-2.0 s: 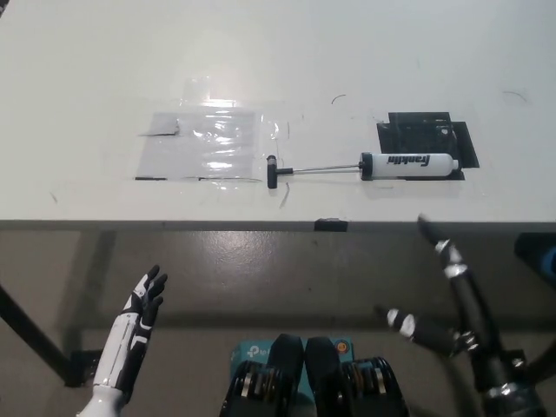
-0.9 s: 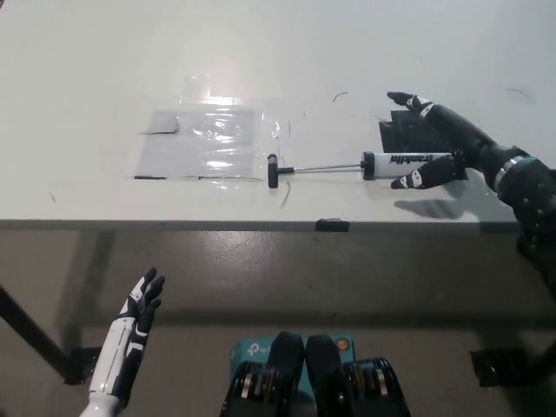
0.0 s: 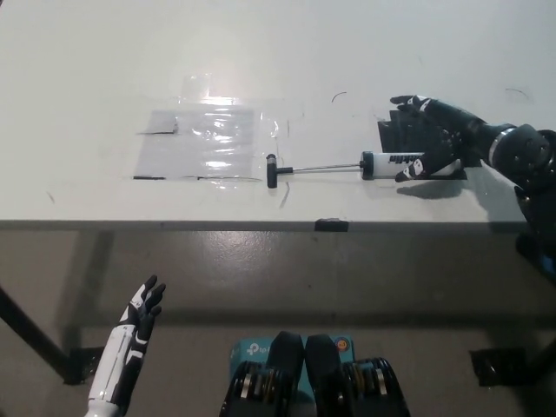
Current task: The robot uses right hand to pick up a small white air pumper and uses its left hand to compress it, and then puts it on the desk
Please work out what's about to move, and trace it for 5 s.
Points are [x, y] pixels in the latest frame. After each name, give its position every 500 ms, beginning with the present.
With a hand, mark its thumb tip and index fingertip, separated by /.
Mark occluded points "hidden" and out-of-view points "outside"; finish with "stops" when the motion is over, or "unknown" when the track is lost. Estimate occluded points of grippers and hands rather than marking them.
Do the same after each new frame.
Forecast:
small white air pump with black T-handle: [372, 166] [372, 166] [372, 166] [372, 166] [372, 166] [374, 173] [381, 134] [369, 110] [336, 103] [321, 153] [312, 196]
left robot hand: [158, 309]/[155, 278] [156, 307]/[152, 275] [146, 314]/[149, 274] [141, 316]/[146, 274] [140, 316]/[145, 272] [137, 313]/[143, 269] [134, 306]/[139, 260] [133, 301]/[139, 254] [120, 282]/[127, 227] [66, 222]/[77, 150] [53, 198]/[67, 123]
right robot hand: [397, 179]/[392, 100] [397, 175]/[380, 102] [401, 176]/[375, 107] [402, 185]/[373, 118] [398, 199]/[367, 136] [405, 180]/[384, 139] [410, 166]/[399, 130] [393, 140]/[383, 98] [359, 134]/[345, 88] [353, 181]/[321, 138] [347, 223]/[299, 177]

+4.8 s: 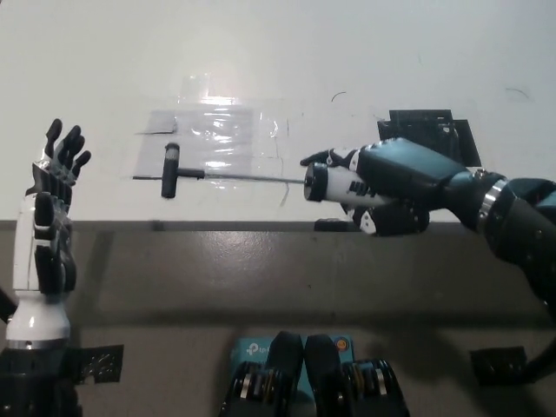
small white air pump with black T-handle: [314, 182] [309, 216] [309, 228] [307, 239] [305, 248] [304, 253] [309, 254] [316, 253] [321, 254] [328, 251] [350, 216]
left robot hand: [44, 196]/[57, 122] [65, 200]/[82, 125] [114, 215]/[130, 139] [149, 224]/[163, 148] [162, 224]/[172, 150] [173, 223]/[180, 147] [195, 226]/[201, 147] [227, 234]/[231, 153] [254, 236]/[255, 153] [256, 231]/[258, 149] [172, 222]/[175, 146]
right robot hand: [349, 210]/[301, 162] [345, 242]/[296, 200] [342, 253]/[303, 212] [340, 263]/[310, 220] [337, 270]/[314, 224] [331, 275]/[308, 229] [323, 275]/[299, 232] [318, 275]/[294, 232] [315, 276]/[292, 233] [316, 274]/[298, 231] [340, 239]/[322, 194]

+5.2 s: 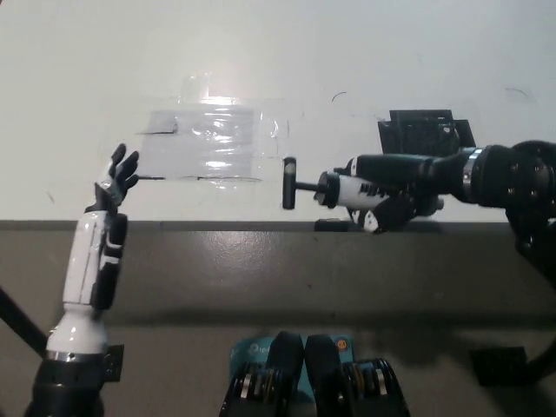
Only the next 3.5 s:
small white air pump with black T-handle: [363, 194] [395, 120] [407, 136] [424, 129] [451, 109] [462, 101] [462, 101] [457, 102]
left robot hand: [120, 216]/[122, 146] [112, 248]/[116, 182] [124, 265]/[128, 204] [125, 268]/[129, 208] [126, 266]/[131, 208] [129, 262]/[134, 207] [142, 240]/[147, 192] [149, 270]/[160, 220]
right robot hand: [355, 216]/[336, 171] [389, 142]/[369, 100] [404, 157]/[393, 114] [414, 140]/[405, 93] [391, 74]/[420, 27] [380, 89]/[417, 0] [367, 282]/[381, 154] [367, 301]/[415, 193]

